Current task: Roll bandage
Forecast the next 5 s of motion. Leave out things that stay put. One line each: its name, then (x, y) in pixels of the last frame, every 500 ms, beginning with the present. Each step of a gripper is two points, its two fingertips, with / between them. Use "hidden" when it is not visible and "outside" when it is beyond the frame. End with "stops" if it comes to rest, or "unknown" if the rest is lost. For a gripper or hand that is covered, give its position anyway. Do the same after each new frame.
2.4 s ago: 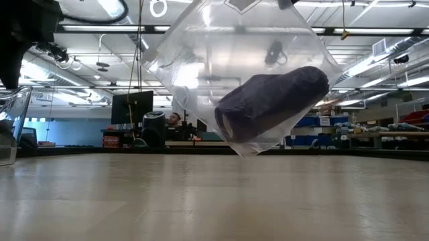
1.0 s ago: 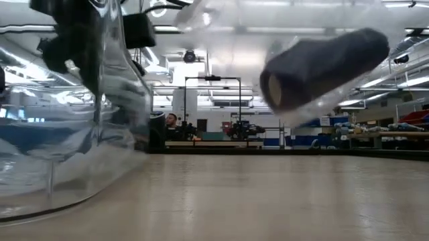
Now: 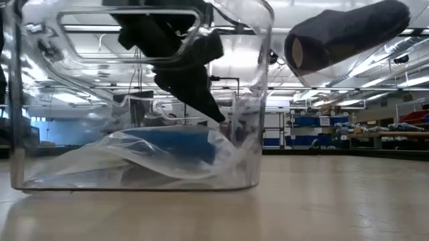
zip bag with purple bandage roll: (332, 21) (323, 24) (307, 31) (270, 31) (230, 29) (189, 27) (183, 51) (178, 76) (174, 86) (170, 89) (166, 96)
robot's left gripper: (223, 124)/(223, 124) (221, 72)/(220, 69) outside (258, 3)/outside (232, 16)/(232, 16) outside (170, 45)/(170, 45) (163, 51)/(163, 51) (159, 64)/(159, 64) (141, 46)/(133, 33) (135, 50)/(111, 11)

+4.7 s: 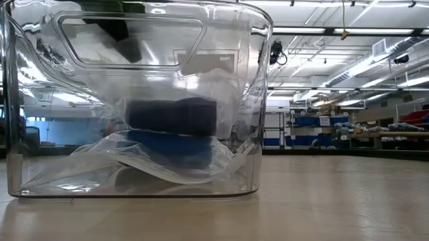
zip bag with purple bandage roll: (168, 90) (165, 100) (177, 114) (184, 123) stops
clear plastic bin: (138, 102) (138, 102) (162, 105) (176, 107) stops
zip bag with blue bandage roll: (162, 155) (162, 155) (174, 154) (182, 153) stops
robot's left gripper: (139, 58)/(126, 38) (135, 40)/(109, 2) (149, 120)/(141, 118) (191, 82)/(186, 81) (172, 78)/(167, 75) (164, 95)/(162, 93) (170, 65)/(168, 61) (142, 44)/(139, 41) (127, 56)/(124, 54) (126, 58)/(125, 56) (119, 72)/(117, 70)
robot's right gripper: outside outside (244, 41)/(244, 41) (253, 40)/(253, 40) (235, 80)/(235, 80) (235, 94)/(235, 94) (247, 59)/(247, 59) (297, 55)/(297, 55) (321, 63)/(321, 63) (338, 56)/(338, 56) (331, 71)/(331, 71)

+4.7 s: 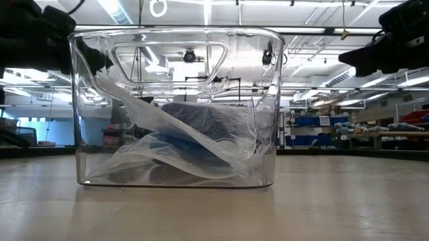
robot's left gripper: (118, 60)/(116, 59) (119, 73)/(118, 72) stops
robot's right gripper: (338, 59)/(338, 59) (331, 73)/(330, 73) (330, 79)/(329, 79) (325, 79)/(325, 80) stops

